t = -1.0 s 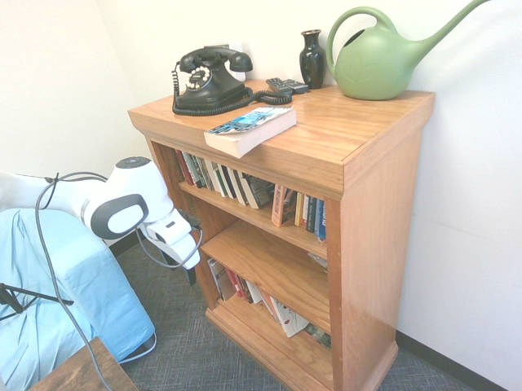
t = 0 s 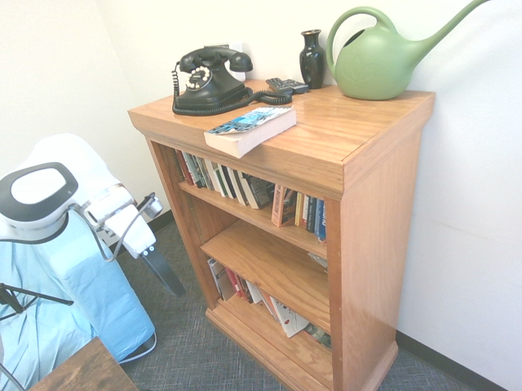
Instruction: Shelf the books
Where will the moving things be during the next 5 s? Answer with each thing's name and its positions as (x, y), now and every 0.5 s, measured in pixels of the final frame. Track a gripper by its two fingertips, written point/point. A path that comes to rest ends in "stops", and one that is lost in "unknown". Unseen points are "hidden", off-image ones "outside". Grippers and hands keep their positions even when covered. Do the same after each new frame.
gripper: (180, 288)/(175, 288) (152, 200)/(166, 230) (159, 157)/(176, 194) (198, 141)/(212, 178) (206, 125)/(221, 162) (222, 118)/(235, 155) (232, 119)/(243, 153) (240, 118)/(249, 153) (244, 118)/(253, 154) (247, 128)/(251, 145) (241, 139)/(243, 147)

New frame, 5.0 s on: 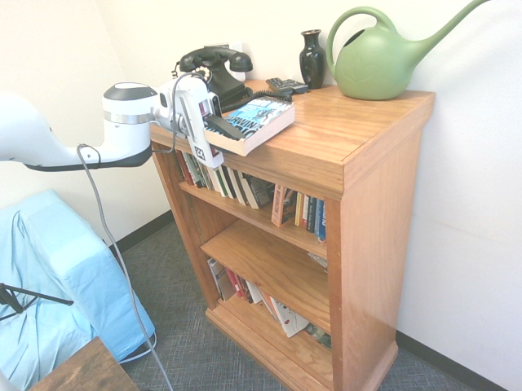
blue paperback book: (249, 125) (194, 160) (201, 208) (208, 255) (210, 237) (212, 211) (224, 210) (236, 209) (246, 208) (249, 204) (251, 200)
gripper: (241, 139)/(243, 147) (187, 187)/(188, 191) (181, 285)/(178, 283) (205, 289)/(202, 287) (210, 270)/(206, 268) (214, 244)/(210, 243) (227, 236)/(222, 235) (238, 241)/(233, 240) (245, 236)/(241, 235) (246, 229)/(241, 228) (255, 225)/(250, 225)

